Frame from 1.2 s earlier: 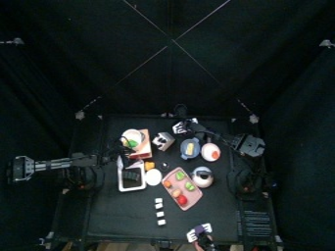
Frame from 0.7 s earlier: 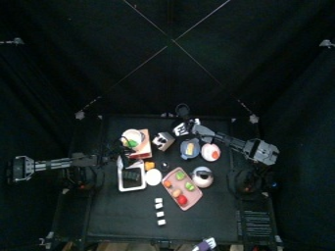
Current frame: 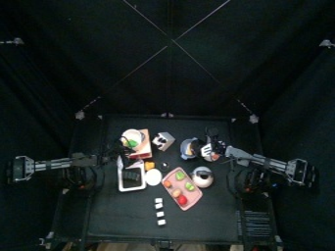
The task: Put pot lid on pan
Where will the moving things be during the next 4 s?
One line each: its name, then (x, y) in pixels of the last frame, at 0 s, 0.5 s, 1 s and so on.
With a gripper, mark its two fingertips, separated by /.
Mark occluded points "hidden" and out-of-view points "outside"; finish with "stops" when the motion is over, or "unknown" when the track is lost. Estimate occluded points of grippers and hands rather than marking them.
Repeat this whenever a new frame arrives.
dark round pot lid: (198, 148) (209, 152) stops
right gripper: (197, 149)/(199, 146) (208, 153)/(208, 150) (209, 153)/(209, 150) (209, 154)/(210, 150) (209, 154)/(210, 150) (209, 154)/(209, 150) (208, 155)/(209, 149) (206, 157)/(208, 146) (205, 156)/(207, 145)

